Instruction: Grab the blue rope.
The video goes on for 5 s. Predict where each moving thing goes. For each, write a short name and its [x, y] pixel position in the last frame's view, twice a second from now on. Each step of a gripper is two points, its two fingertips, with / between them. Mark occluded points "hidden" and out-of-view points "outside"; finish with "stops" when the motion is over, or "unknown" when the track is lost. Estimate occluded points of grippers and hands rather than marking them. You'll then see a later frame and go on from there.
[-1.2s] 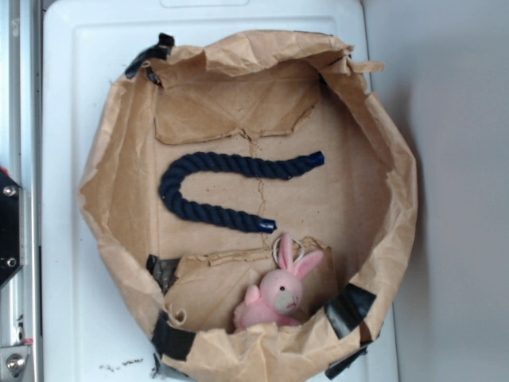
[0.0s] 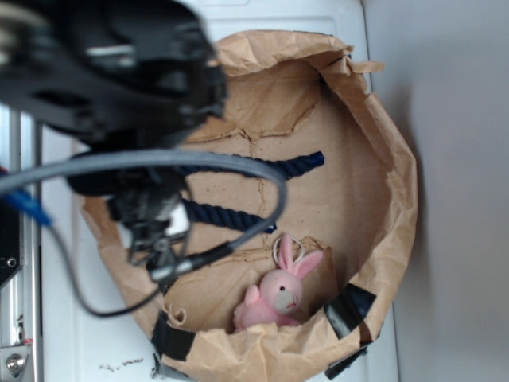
black robot gripper: [155, 203]/[135, 107] [115, 238]/[108, 142] [91, 261]/[93, 166] [101, 257]/[102, 162] [147, 239]/[144, 146] [231, 207]/[224, 118] [243, 201]/[239, 115] [247, 202]/[244, 118] [270, 207]/[269, 128] [294, 206]/[295, 131] [302, 197]/[302, 129]

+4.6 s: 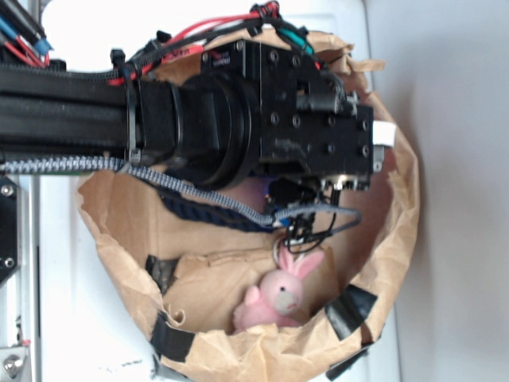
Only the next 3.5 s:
dark blue rope: [228, 189] [228, 189] [228, 189] [228, 189] [228, 189] [228, 189] [227, 188] [208, 181]
black robot gripper: [298, 205]/[301, 131] [303, 195]/[302, 128] [304, 192]/[301, 127] [303, 190]/[300, 129] [302, 183]/[299, 138] [300, 171]/[299, 153] [301, 169]/[300, 153] [278, 168]/[278, 150]

